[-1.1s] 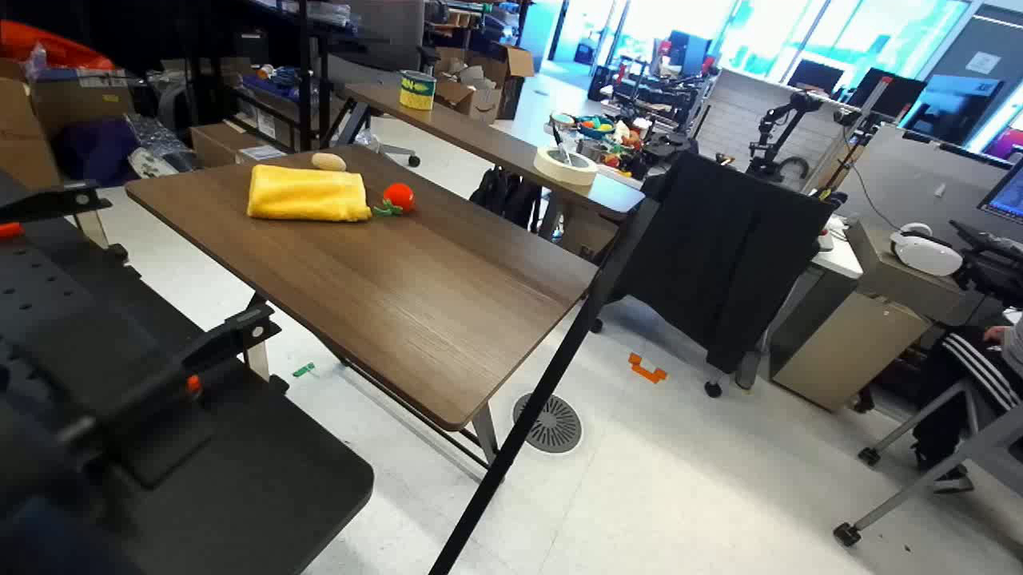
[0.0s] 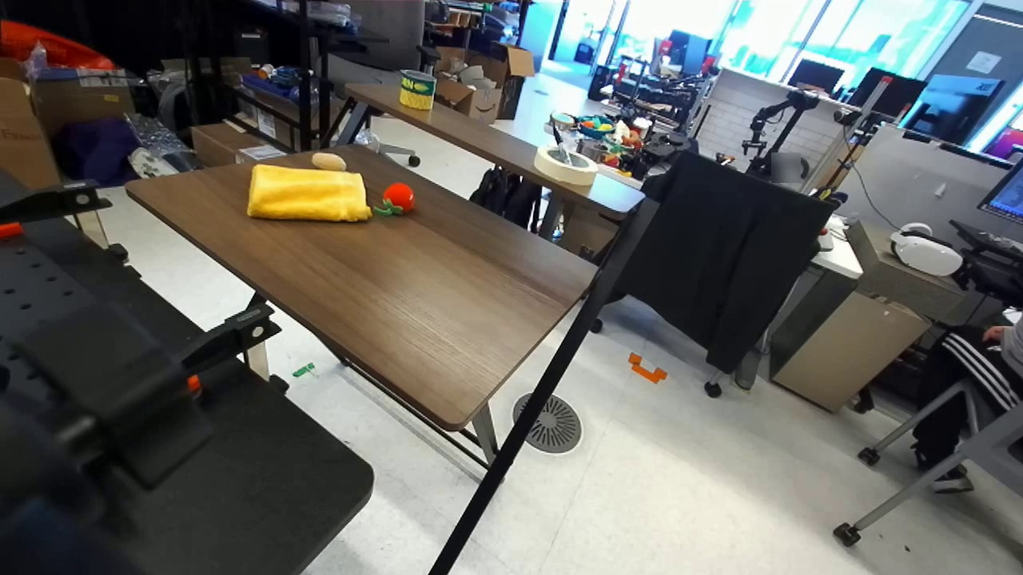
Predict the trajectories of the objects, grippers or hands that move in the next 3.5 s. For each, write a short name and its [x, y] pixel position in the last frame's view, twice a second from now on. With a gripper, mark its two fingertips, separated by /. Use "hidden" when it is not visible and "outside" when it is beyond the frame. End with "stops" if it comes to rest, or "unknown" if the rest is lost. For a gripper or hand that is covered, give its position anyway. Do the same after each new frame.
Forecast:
gripper: outside [376, 140]/[292, 95] [387, 138]/[303, 93] [387, 138]/[303, 93] [410, 90]/[337, 53] [390, 63]/[336, 39] [352, 95]/[304, 74] [353, 103]/[307, 82]

